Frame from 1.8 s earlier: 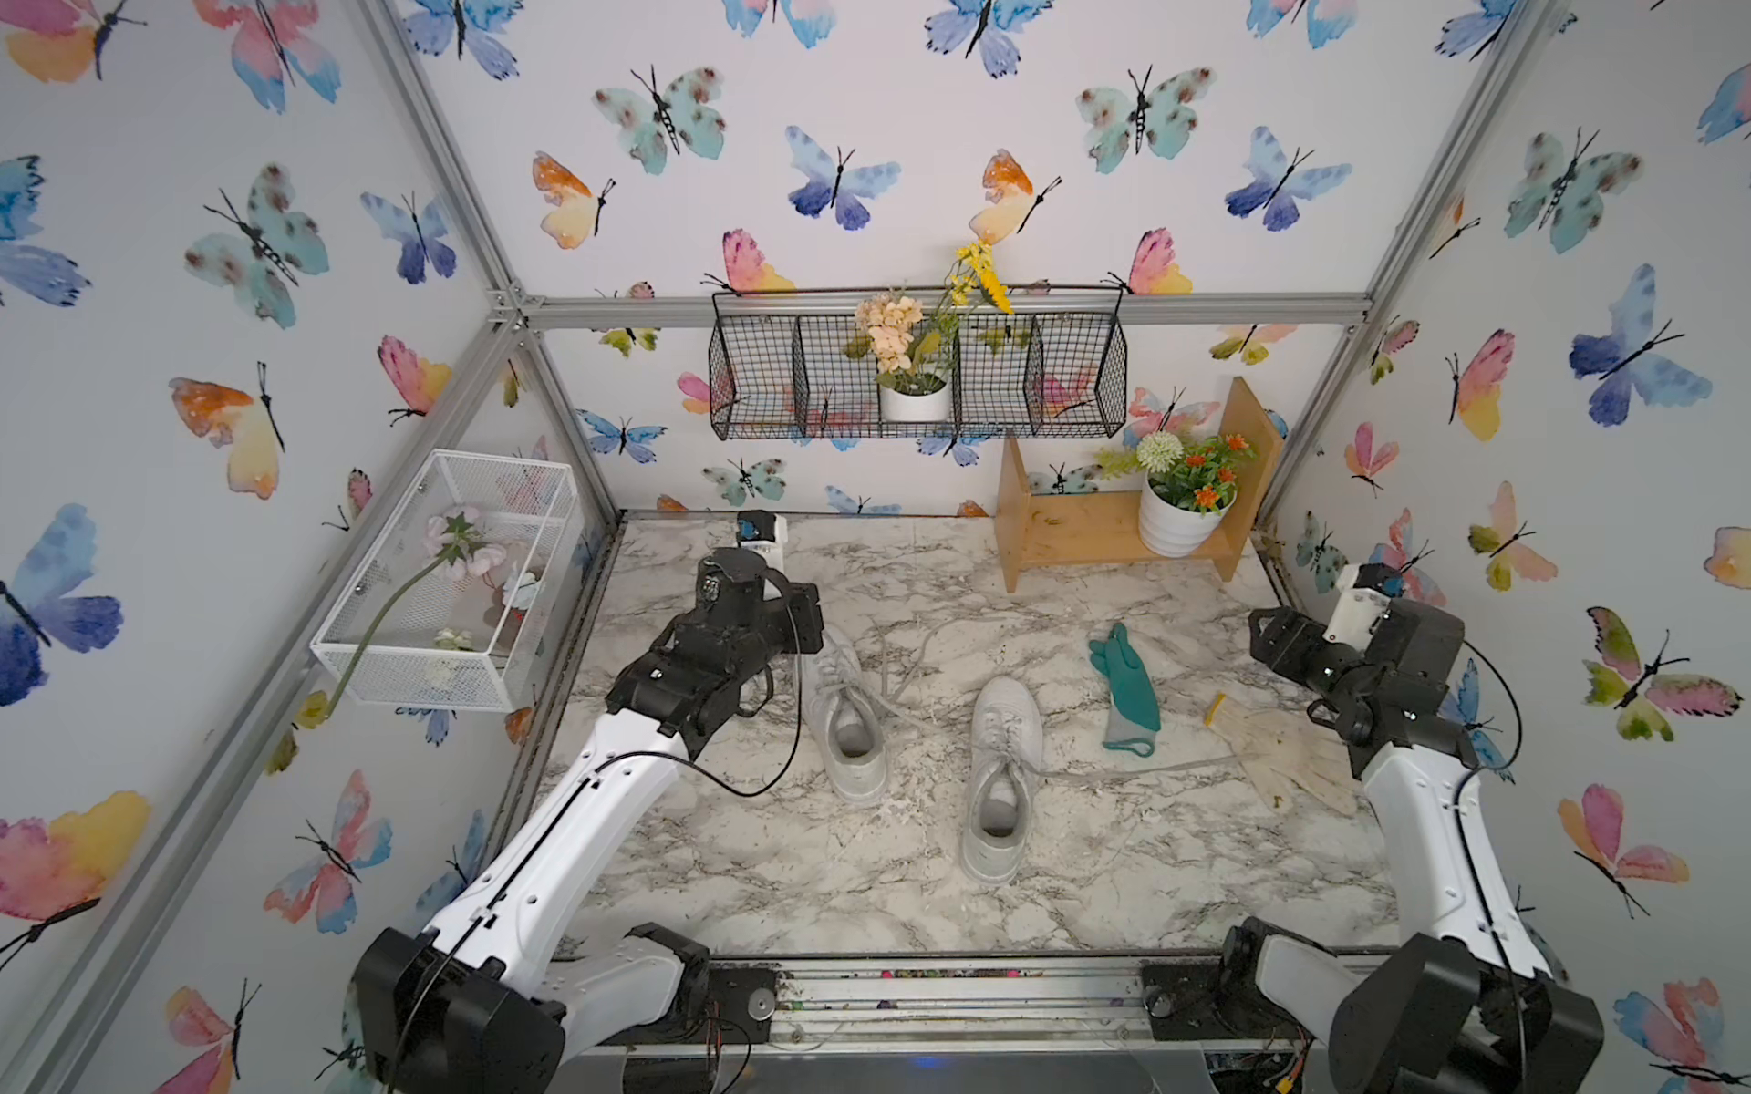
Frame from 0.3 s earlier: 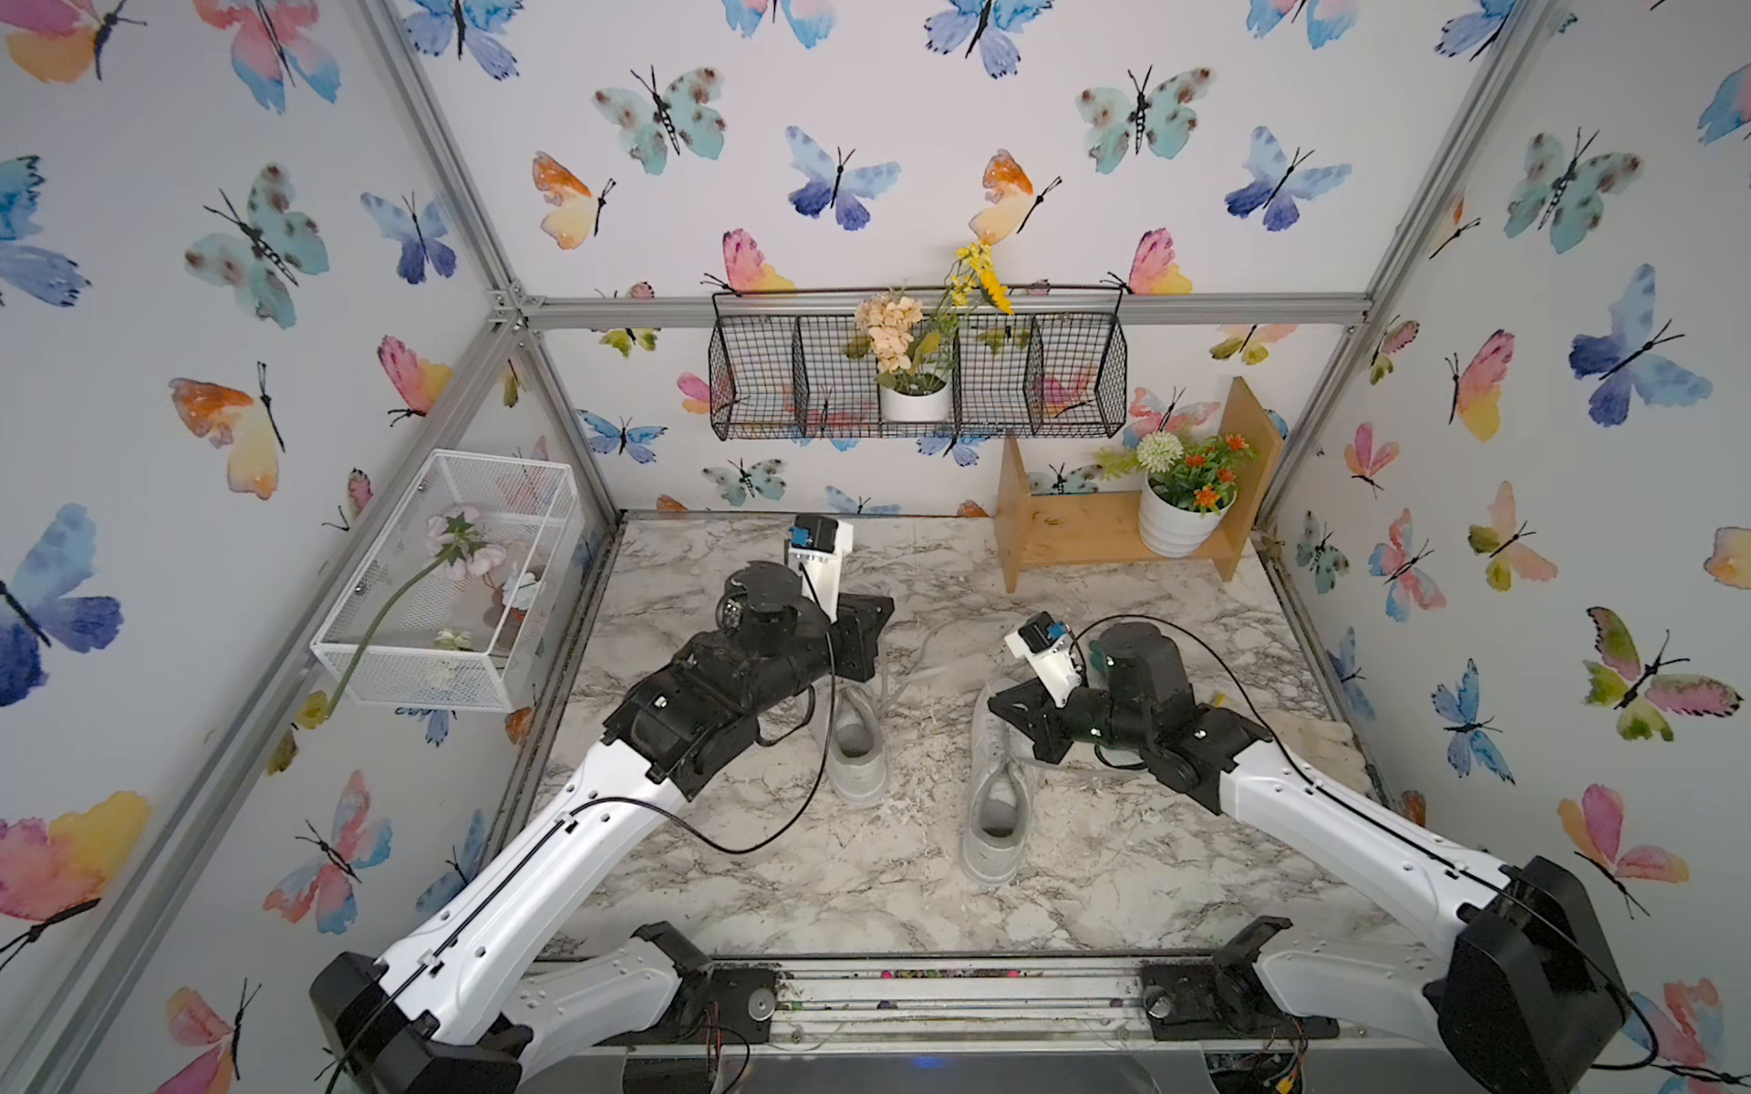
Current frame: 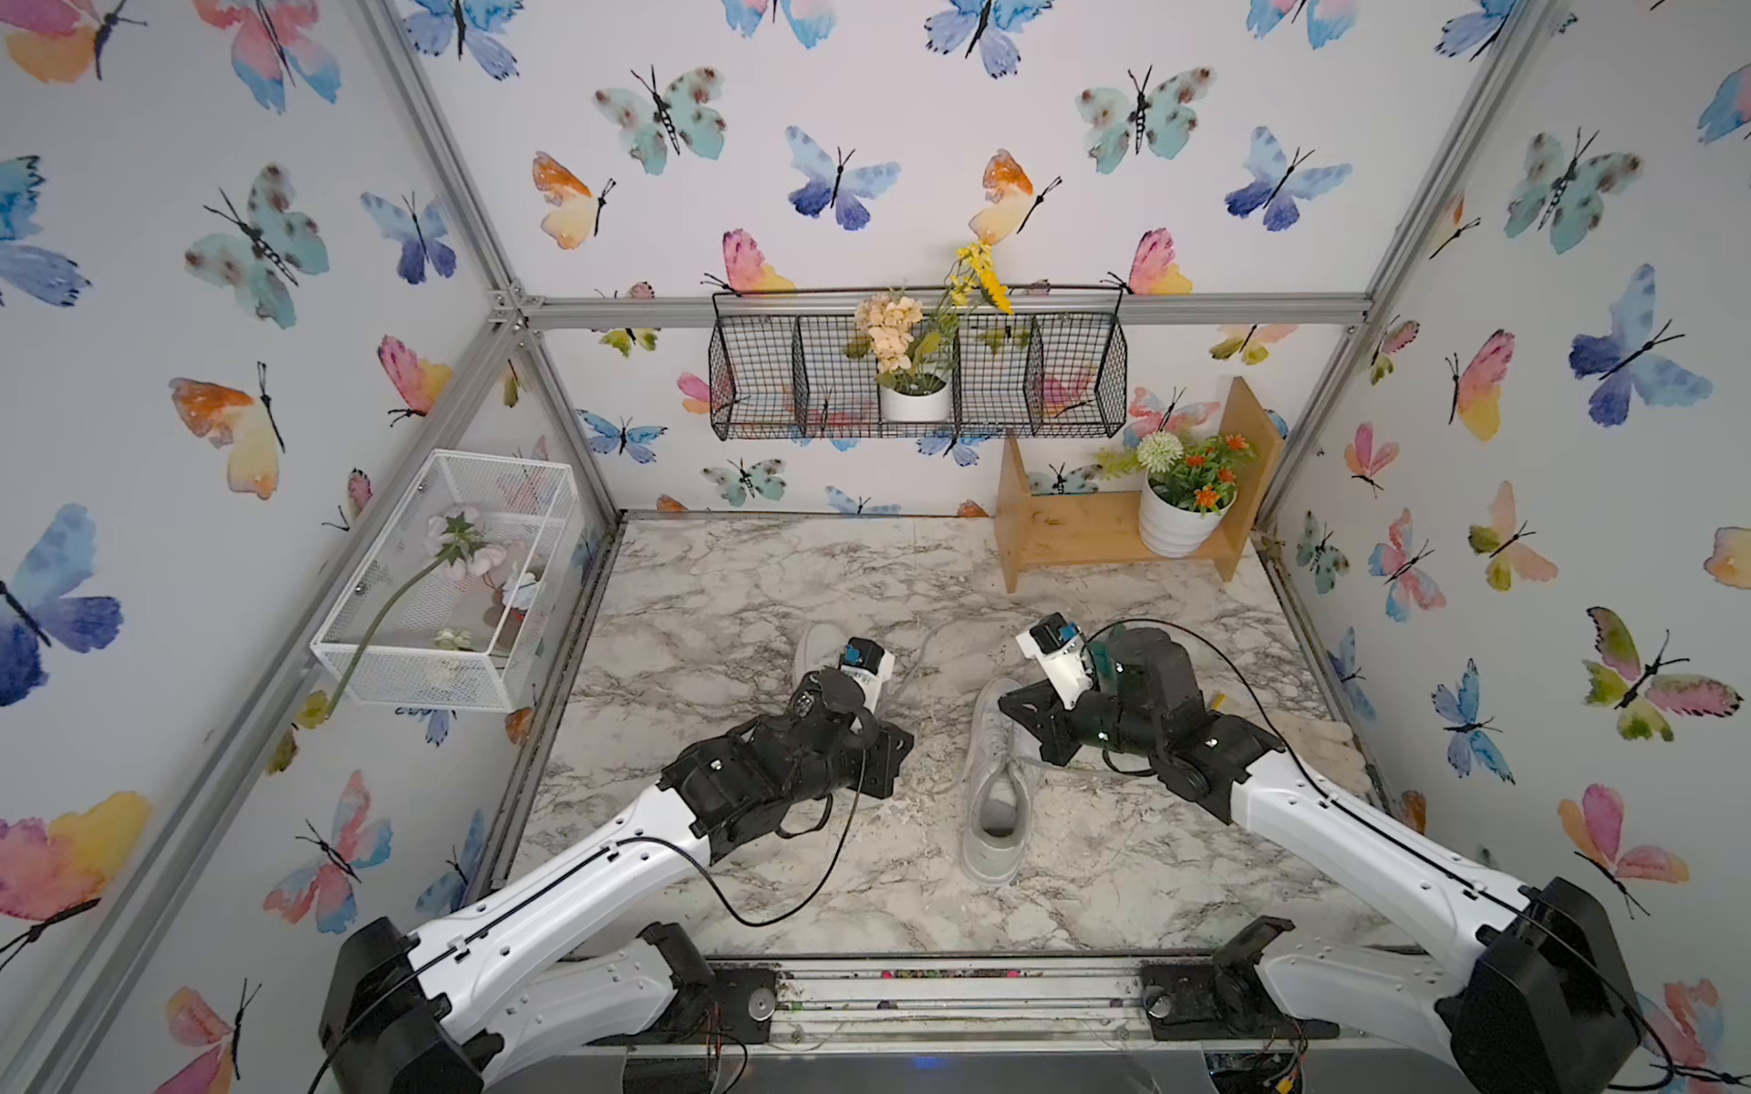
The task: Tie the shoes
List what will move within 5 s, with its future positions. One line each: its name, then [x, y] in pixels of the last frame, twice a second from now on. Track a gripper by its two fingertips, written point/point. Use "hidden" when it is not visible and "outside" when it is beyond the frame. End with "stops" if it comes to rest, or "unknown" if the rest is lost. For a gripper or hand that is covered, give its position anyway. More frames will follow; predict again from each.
left gripper: [900, 766]/[911, 738] [933, 706]/[938, 692] [996, 684]/[996, 676] [1001, 690]/[1001, 683] [1006, 696]/[1006, 690] stops
right gripper: [999, 700]/[999, 708] [1001, 706]/[1001, 714] [1001, 706]/[1001, 714] [1000, 706]/[1000, 714] [999, 706]/[999, 714] [996, 706]/[996, 714] [996, 711]/[996, 719] [1092, 702]/[1089, 735] [1144, 719]/[1135, 738] [1155, 730]/[1149, 744] [1163, 728]/[1157, 741]

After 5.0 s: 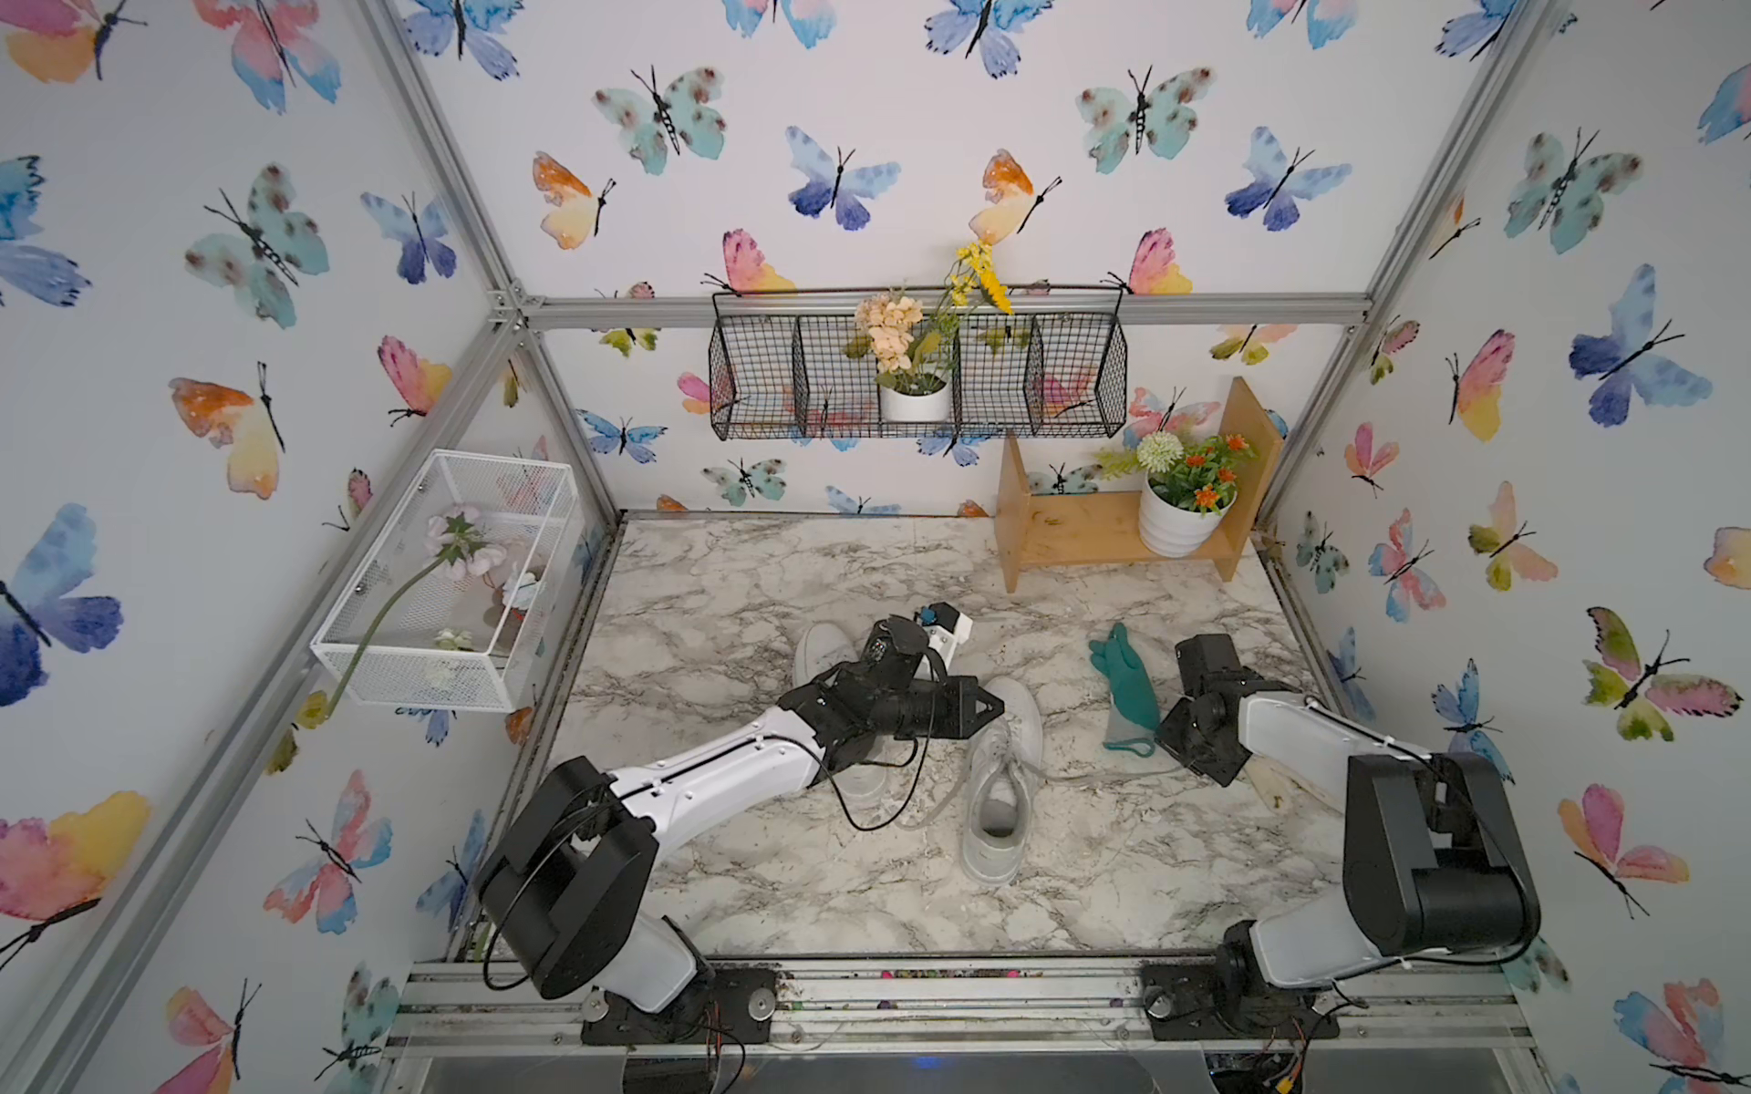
left gripper: [1004, 708]/[1004, 703] [997, 713]/[997, 708] [995, 713]/[995, 707] [999, 703]/[999, 698] [1003, 697]/[1003, 691] [1007, 694]/[1007, 689] [1006, 689]/[1006, 683] [976, 665]/[976, 659] [926, 648]/[929, 640] [917, 650]/[921, 642] [912, 651]/[918, 643]
right gripper: [1163, 728]/[1157, 741] [1079, 618]/[1097, 651] [1029, 566]/[1063, 609] [1031, 598]/[1065, 642] [1030, 640]/[1048, 679] [1020, 686]/[1005, 716] [997, 699]/[990, 719] stops

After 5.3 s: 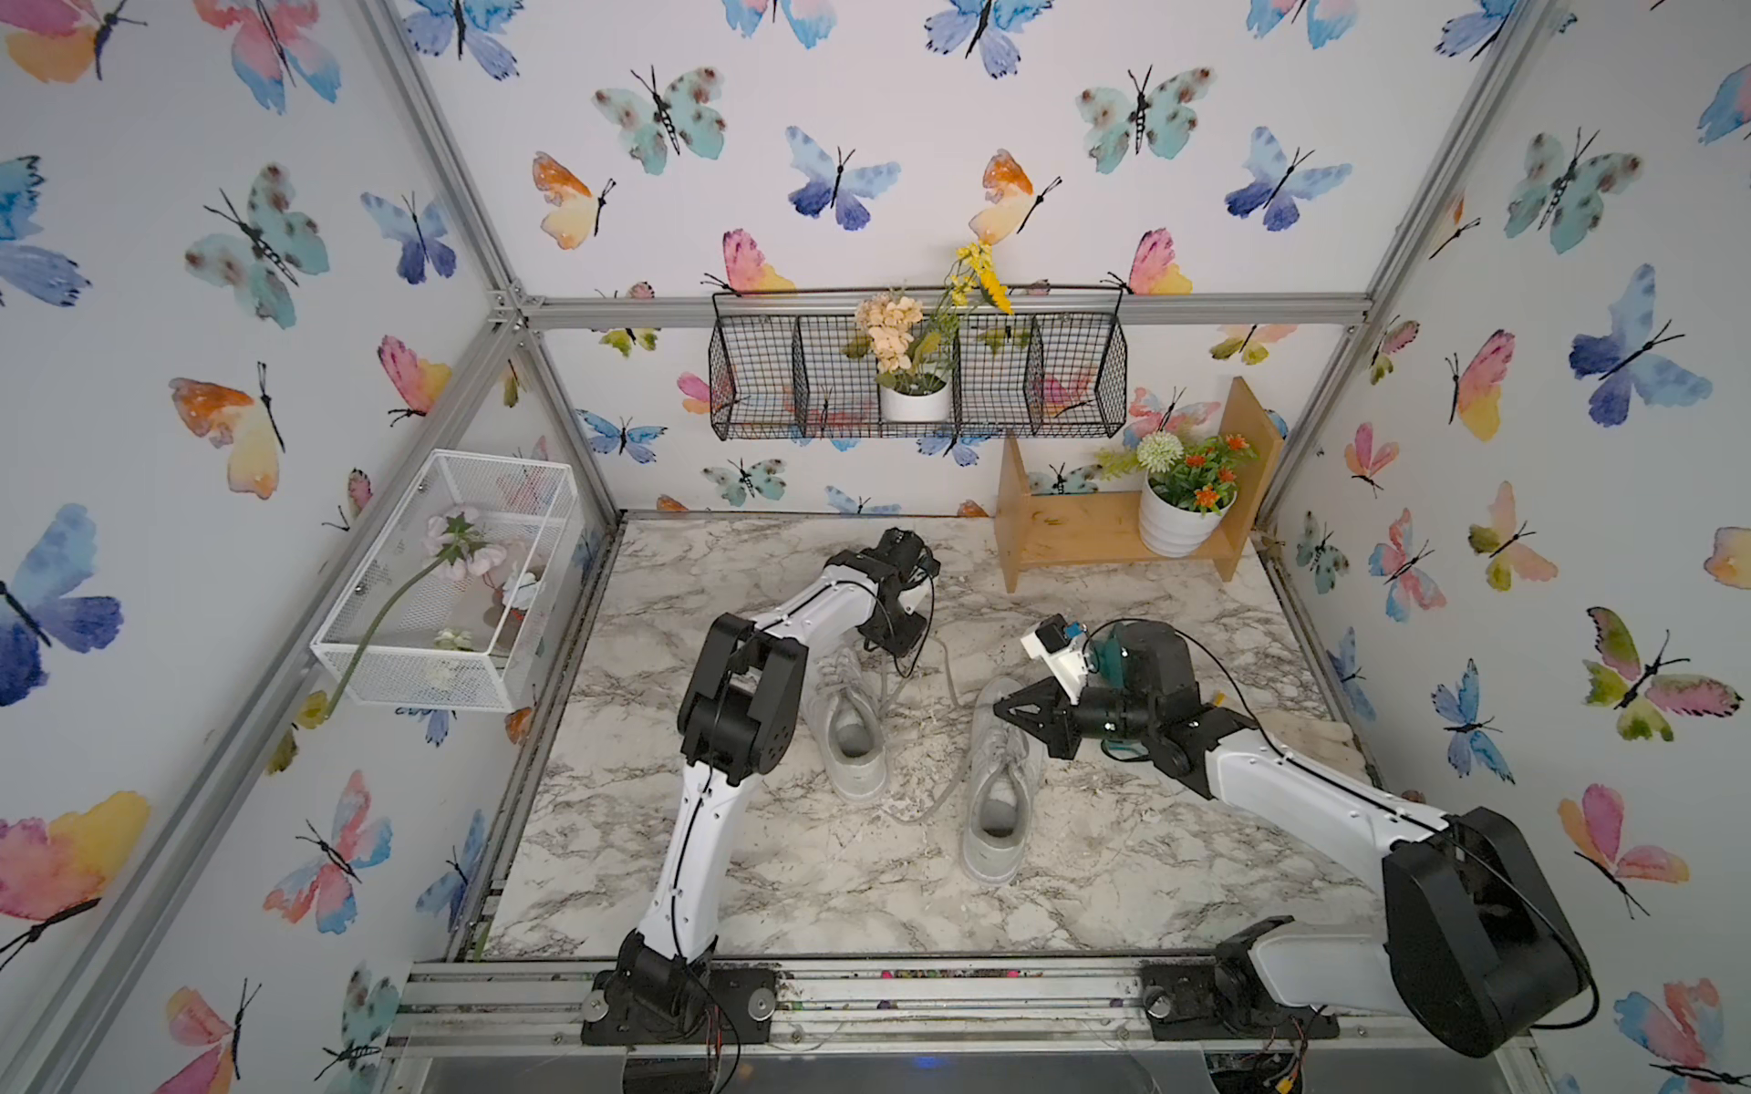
left gripper: [914, 651]/[919, 643] [916, 651]/[922, 643] [897, 647]/[902, 637] [878, 643]/[881, 632] [906, 643]/[911, 633] [915, 649]/[920, 641] [915, 652]/[920, 644] [911, 654]/[916, 645] [913, 662]/[921, 646] [964, 758]/[978, 731] [1039, 793]/[1049, 769]

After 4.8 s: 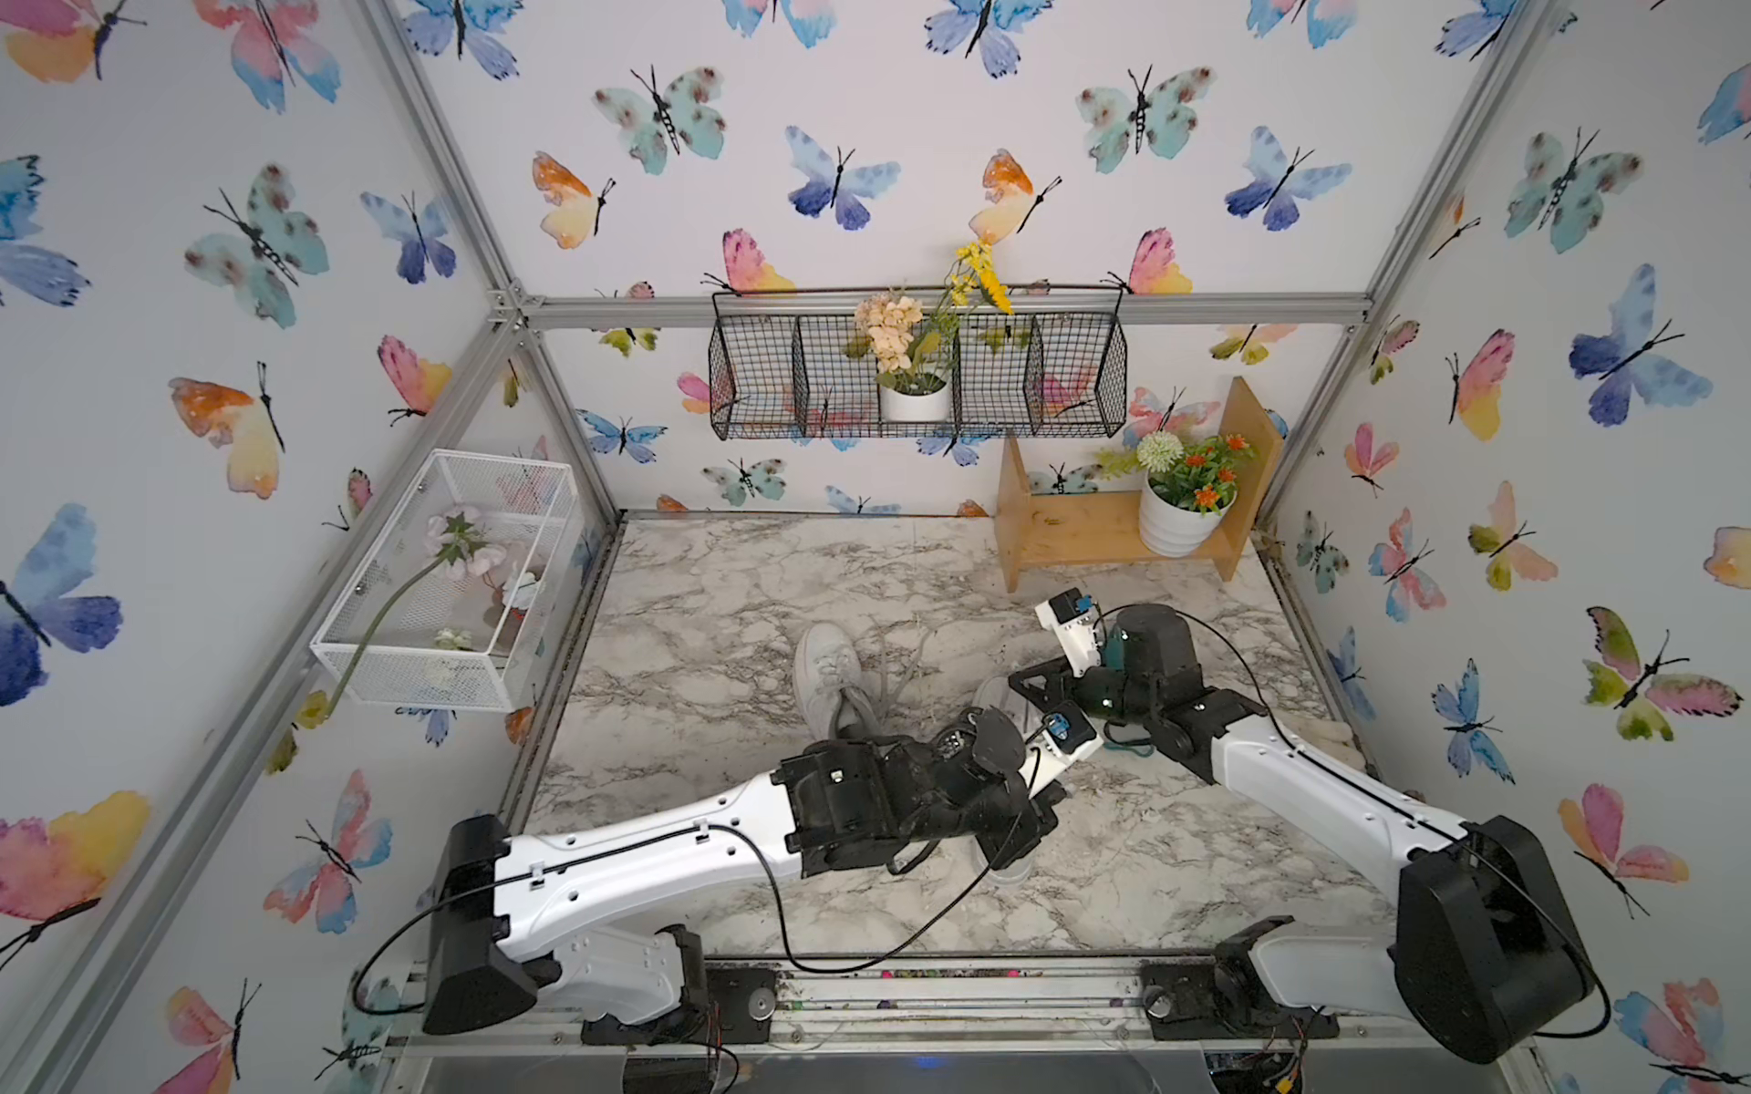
left gripper: [1051, 815]/[1061, 788] [1023, 761]/[1029, 741] [994, 707]/[997, 695] [997, 683]/[996, 675] [1013, 680]/[1011, 672] [1028, 681]/[1025, 672] [1020, 684]/[1018, 676] [1012, 686]/[1012, 678] stops
right gripper: [1007, 676]/[1007, 684] [1005, 678]/[1005, 686] [1003, 680]/[1003, 688] [1001, 682]/[1002, 690] [1001, 688]/[1003, 697] [1001, 692]/[1004, 700] [1001, 695]/[1004, 703] [1032, 730]/[1034, 738] [1028, 790]/[1028, 799] [1037, 790]/[1037, 799] [1045, 790]/[1045, 799]

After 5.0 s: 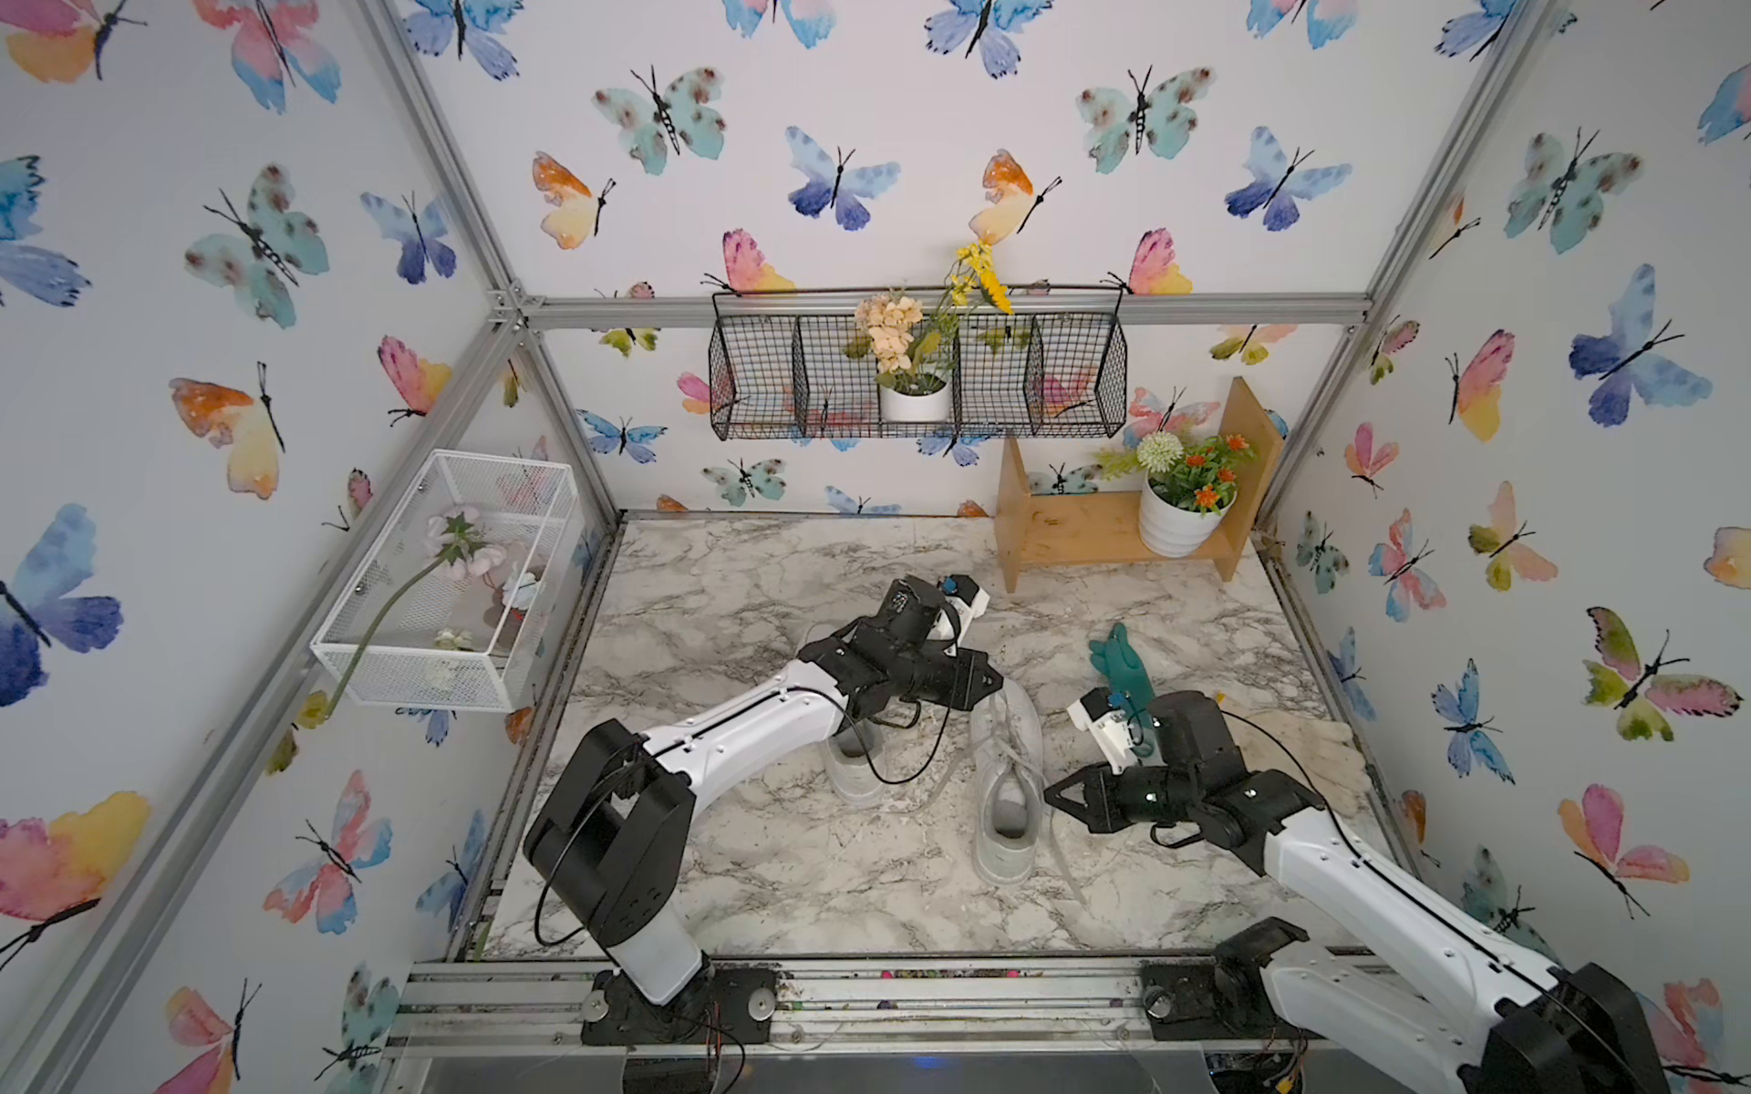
left gripper: [1004, 684]/[1001, 676] [984, 697]/[981, 689] [985, 703]/[985, 695] [1024, 744]/[1026, 736] [1062, 782]/[1064, 773] [1085, 810]/[1087, 799] [1078, 794]/[1081, 783] [1025, 756]/[1026, 747] stops
right gripper: [1045, 790]/[1045, 799] [1075, 747]/[1075, 755] [1110, 715]/[1113, 724] [1095, 709]/[1097, 717] [1082, 706]/[1084, 714] [1077, 707]/[1077, 715] stops

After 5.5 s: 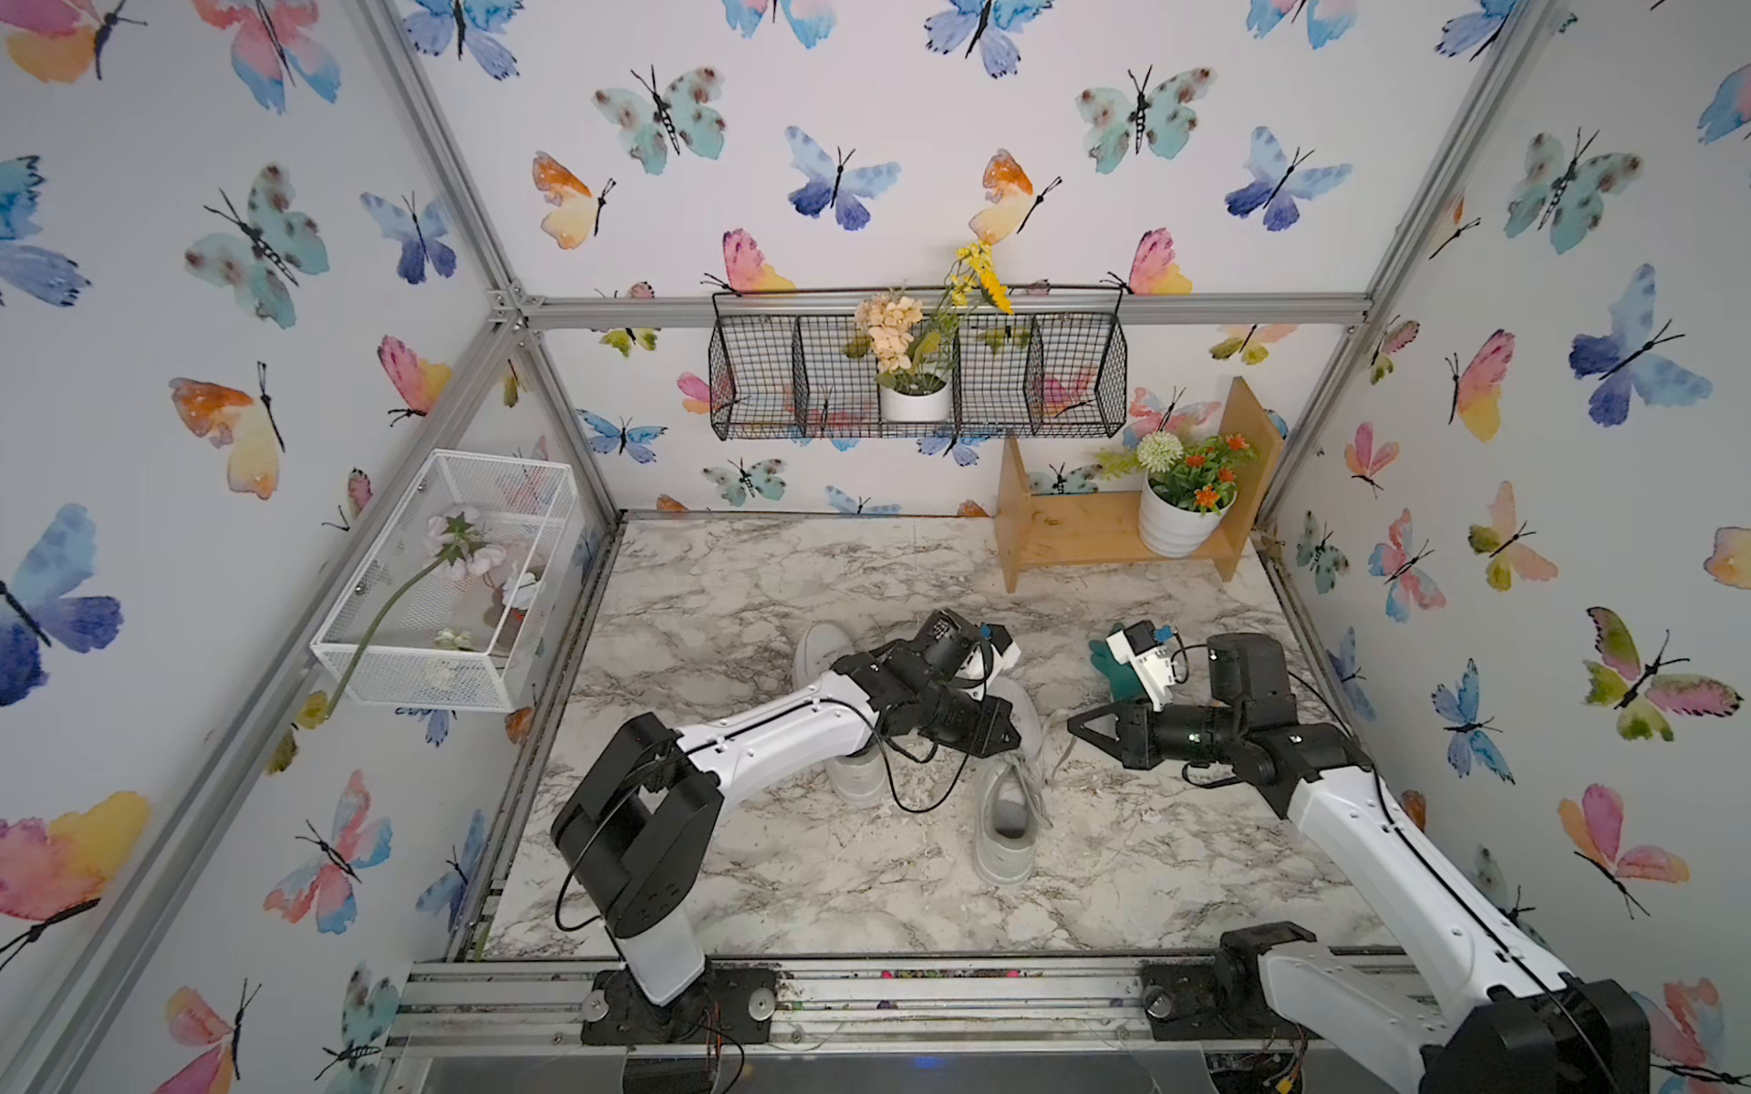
right gripper: [1067, 719]/[1067, 728] [1041, 736]/[1043, 744] [1020, 750]/[1023, 758] stops

